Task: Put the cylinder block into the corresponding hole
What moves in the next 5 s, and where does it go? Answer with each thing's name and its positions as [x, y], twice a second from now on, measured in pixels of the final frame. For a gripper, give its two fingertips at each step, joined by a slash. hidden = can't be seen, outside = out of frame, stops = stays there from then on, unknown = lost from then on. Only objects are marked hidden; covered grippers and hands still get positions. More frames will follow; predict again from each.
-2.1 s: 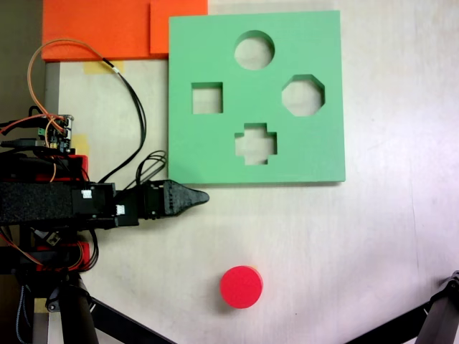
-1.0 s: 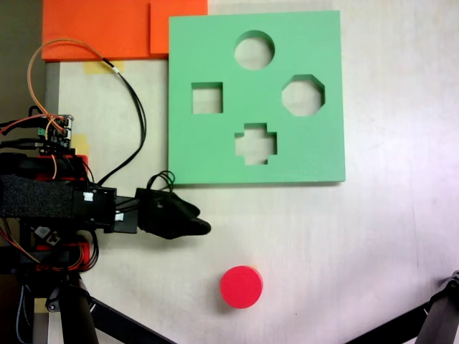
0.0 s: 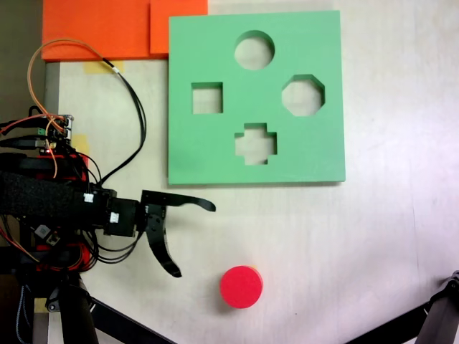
red cylinder block: [242, 287] [242, 287] [251, 282] [261, 278] [266, 279] [271, 281] [264, 264] [254, 243] [248, 188] [246, 95] [249, 66]
black robot gripper: [214, 209]/[180, 276] [240, 237]/[196, 297] [256, 248]/[223, 299] [269, 255]/[248, 298] [280, 261]/[258, 304] [292, 266]/[268, 310] [284, 247]/[264, 295] [272, 223]/[257, 275] [259, 167]/[257, 218] [245, 72]/[268, 119] [243, 43]/[273, 87]

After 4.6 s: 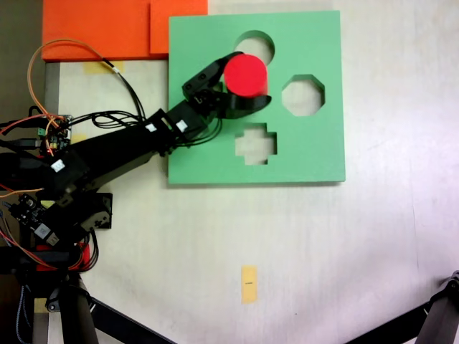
red cylinder block: [246, 77] [249, 64] [253, 51] [255, 41] [255, 43] stops
black robot gripper: [242, 53]/[270, 99] [244, 41]/[273, 84] [245, 29]/[277, 68] [244, 23]/[277, 61] [237, 39]/[265, 86] [229, 67]/[252, 117] [217, 144]/[229, 168] [207, 214]/[209, 213] [207, 195]/[208, 194] stops

